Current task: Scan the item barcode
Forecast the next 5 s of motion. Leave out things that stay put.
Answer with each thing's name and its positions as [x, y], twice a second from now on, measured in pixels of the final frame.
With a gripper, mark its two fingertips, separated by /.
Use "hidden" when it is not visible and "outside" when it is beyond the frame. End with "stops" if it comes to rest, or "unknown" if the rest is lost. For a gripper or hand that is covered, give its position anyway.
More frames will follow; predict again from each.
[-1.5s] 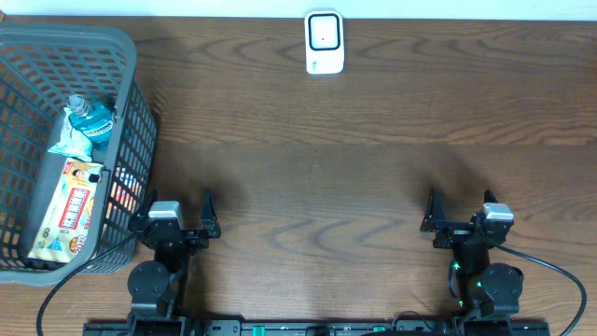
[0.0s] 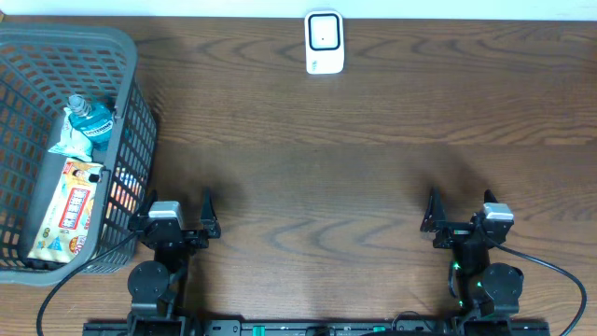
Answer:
robot's left gripper: [157, 191]/[206, 190] [157, 191]/[206, 190] [157, 191]/[206, 190] [171, 188]/[220, 194] [167, 160]/[222, 175] [198, 149]/[245, 166] [93, 67]/[152, 43] [33, 117]/[58, 68] [67, 134]/[79, 88] [83, 139]/[90, 94] [91, 135]/[96, 100]

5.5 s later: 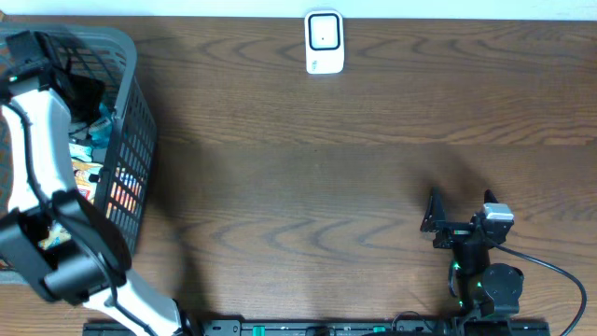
blue mouthwash bottle: [95, 120] [73, 91] [147, 105] [253, 144] [308, 158] [326, 163] stops
robot's left gripper: [82, 129]/[91, 94] [33, 100]/[40, 54] [155, 102]/[178, 67] [249, 143]/[283, 124] [310, 163]/[343, 154] [329, 162]/[363, 155] [328, 161]/[362, 155] [315, 151]/[349, 141] [321, 149]/[352, 132] [328, 163]/[358, 144] [328, 168]/[364, 143]

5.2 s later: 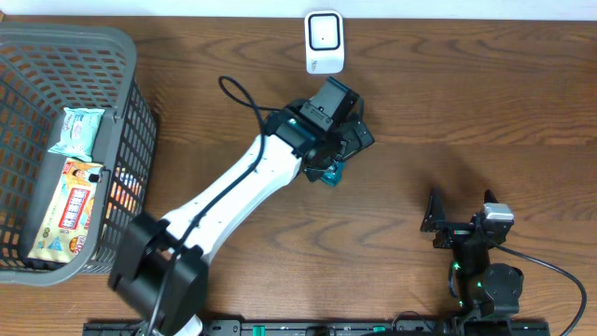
small orange box: [123, 192] [123, 192] [123, 192] [123, 192] [123, 195] [121, 206] [118, 220] stops
robot's left gripper: [329, 161]/[367, 136] [289, 159]/[334, 137] [31, 123]/[60, 63] [36, 187]/[29, 136] [93, 219]/[78, 186] [89, 214]/[89, 213] [83, 201]/[83, 200] [34, 179]/[30, 154] [79, 209]/[63, 168] [91, 215]/[77, 178] [81, 195]/[81, 193]

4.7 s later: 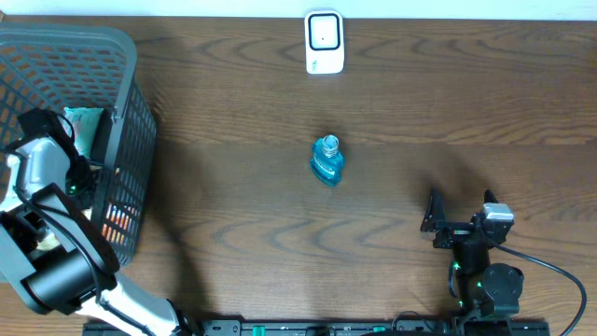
yellow and white bag with red label: [73, 205] [73, 202] [63, 124] [119, 91] [292, 104] [383, 130] [391, 163] [388, 176] stops
robot's left gripper: [87, 206]/[82, 192] [83, 185]/[83, 183] [39, 128]/[38, 125] [158, 93]/[160, 92] [332, 111]/[335, 112] [385, 142]/[387, 143] [389, 177]/[390, 179] [378, 171]/[399, 189] [363, 174]/[389, 194] [244, 103]/[303, 118] [31, 140]/[72, 96]

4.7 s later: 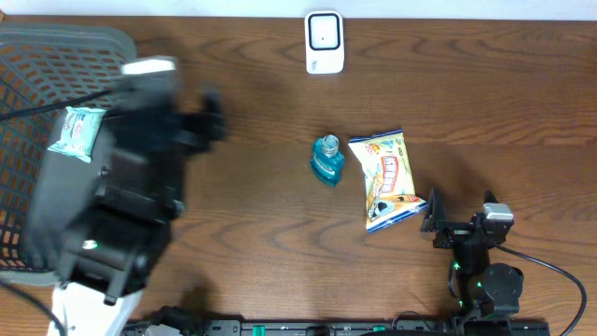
small orange box: hidden hidden [117, 222] [117, 219] [100, 198] [106, 177] [206, 190] [267, 198] hidden hidden hidden
robot's left gripper: [120, 98]/[184, 81] [42, 166]/[67, 120] [110, 214]/[128, 173] [121, 212]/[122, 210] [95, 173]/[96, 171] [73, 159]/[74, 156] [217, 175]/[219, 174] [288, 187]/[290, 187] [282, 171]/[308, 174] [229, 129]/[283, 128] [60, 126]/[113, 88]

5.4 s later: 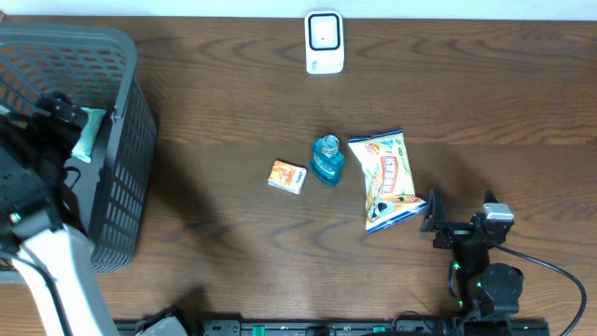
robot's left gripper: [36, 140]/[61, 97] [74, 163]/[92, 124] [66, 167]/[85, 128] [79, 164]/[87, 150] [73, 152]/[74, 151] [32, 159]/[47, 119] [49, 164]/[69, 127] [77, 153]/[79, 149] [75, 146]/[76, 145] [30, 148]/[56, 107] [56, 135]/[90, 107]

